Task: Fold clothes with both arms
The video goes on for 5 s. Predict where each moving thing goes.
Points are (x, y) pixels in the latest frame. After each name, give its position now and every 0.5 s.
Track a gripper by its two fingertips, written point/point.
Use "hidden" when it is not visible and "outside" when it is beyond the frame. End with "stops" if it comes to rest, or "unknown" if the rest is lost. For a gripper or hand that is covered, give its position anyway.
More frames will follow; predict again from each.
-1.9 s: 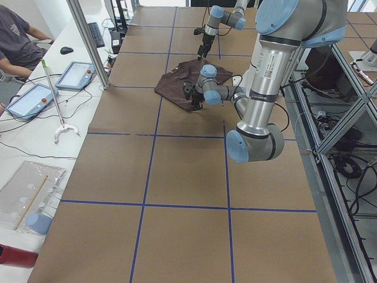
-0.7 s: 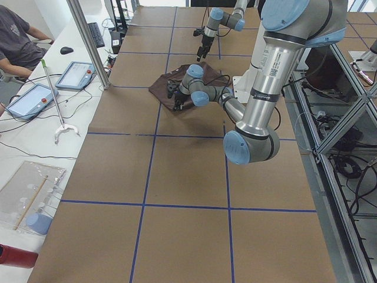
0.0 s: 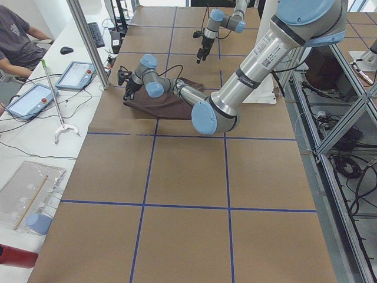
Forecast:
robot's left gripper: (125, 100)/(125, 99) (131, 98)/(131, 94) (134, 99)/(134, 95) (134, 99)/(134, 94) (134, 99)/(134, 95) (139, 98)/(139, 93) (173, 101)/(172, 96) (197, 107)/(194, 100) (207, 110)/(204, 102) (208, 113)/(206, 107) (209, 109)/(208, 108)
robot's right gripper: (198, 64)/(203, 61) (198, 75)/(204, 73) (196, 85)/(203, 82) (196, 87)/(202, 85) (198, 87)/(199, 87) (198, 85)/(198, 85) (200, 78)/(201, 78) stops

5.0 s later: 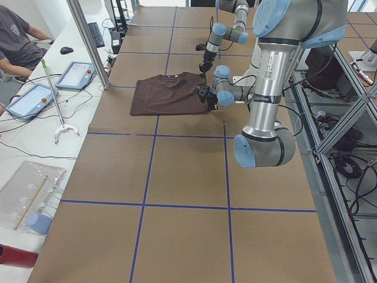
dark brown shirt: (170, 95) (180, 91) (184, 88) (181, 89) (177, 90) stops
robot's left gripper: (209, 110)/(208, 109) (213, 91)/(213, 91) (208, 78)/(208, 78) (183, 83)/(183, 83) (160, 95)/(160, 95) (141, 103)/(141, 95) (137, 112)/(139, 102) (112, 138)/(120, 127) (98, 174)/(112, 157) (121, 187)/(130, 167) (135, 190)/(143, 170)
robot's right gripper: (202, 77)/(202, 77) (210, 71)/(210, 71) (207, 59)/(208, 58) (186, 63)/(186, 62) (165, 74)/(168, 73) (148, 66)/(156, 63) (148, 46)/(155, 43) (152, 16)/(155, 12) outside (168, 0)/outside (169, 2)/outside

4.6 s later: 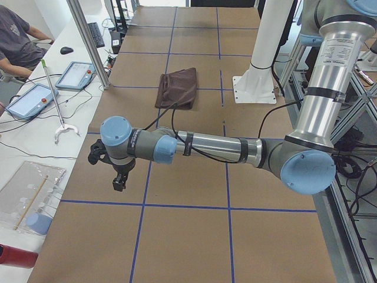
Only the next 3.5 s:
robot's left gripper: (123, 187)/(132, 167) (135, 192)/(143, 171) (136, 195)/(144, 175) (140, 191)/(149, 172) (144, 191)/(153, 172) (148, 190)/(155, 171) stops
robot's right gripper: (168, 0)/outside (169, 2)/outside (170, 2)/outside (172, 3)/outside (174, 5)/outside (174, 6)/(174, 0) stops

